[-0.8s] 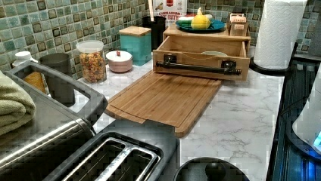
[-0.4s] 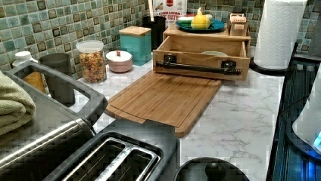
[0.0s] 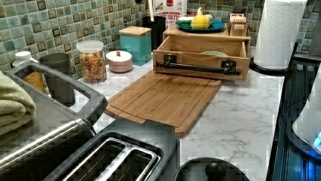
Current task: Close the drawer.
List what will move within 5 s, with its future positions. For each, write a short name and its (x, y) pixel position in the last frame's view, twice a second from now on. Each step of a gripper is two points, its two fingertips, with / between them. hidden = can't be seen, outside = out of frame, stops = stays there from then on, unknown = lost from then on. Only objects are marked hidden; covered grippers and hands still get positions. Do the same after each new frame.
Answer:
wooden drawer with black handle: (202, 57) (202, 57) (202, 57) (202, 57) (202, 57) (202, 57) (202, 57) (202, 56) (204, 51) (205, 46) (206, 43)
black robot gripper: (137, 3)/(139, 2) (140, 21)/(142, 20) (141, 39)/(144, 38) (146, 57)/(148, 56) (164, 72)/(166, 71) (182, 82)/(184, 81) (185, 77)/(187, 76) (187, 73)/(188, 72) (189, 67)/(191, 65) (192, 59)/(194, 58) (194, 54)/(196, 53)

